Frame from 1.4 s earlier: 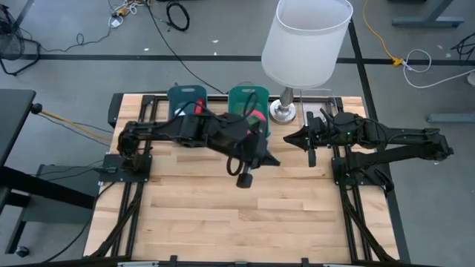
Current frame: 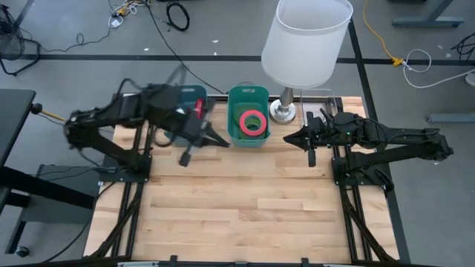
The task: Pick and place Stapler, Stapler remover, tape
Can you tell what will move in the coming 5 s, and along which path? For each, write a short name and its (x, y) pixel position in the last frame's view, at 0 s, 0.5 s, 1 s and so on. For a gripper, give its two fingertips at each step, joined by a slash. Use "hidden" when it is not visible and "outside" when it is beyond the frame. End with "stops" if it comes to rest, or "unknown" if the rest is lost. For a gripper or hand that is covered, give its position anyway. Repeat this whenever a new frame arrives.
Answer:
robot's left gripper: (230, 143)/(230, 143) (200, 145)/(200, 145) (190, 158)/(190, 158) (184, 165)/(184, 165) (184, 165)/(184, 165) (184, 167)/(184, 167) (185, 161)/(185, 161) (185, 165)/(185, 165) (186, 163)/(186, 164) stops

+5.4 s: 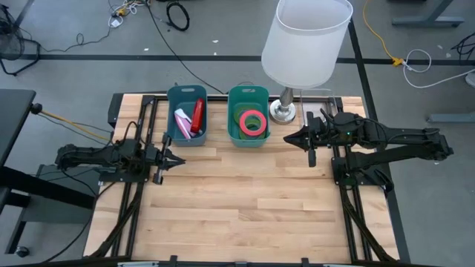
robot's right gripper: (283, 140)/(283, 139) (290, 138)/(290, 137) (294, 150)/(294, 149) (295, 155)/(295, 154) (294, 159)/(294, 158) (297, 158)/(297, 157) stops

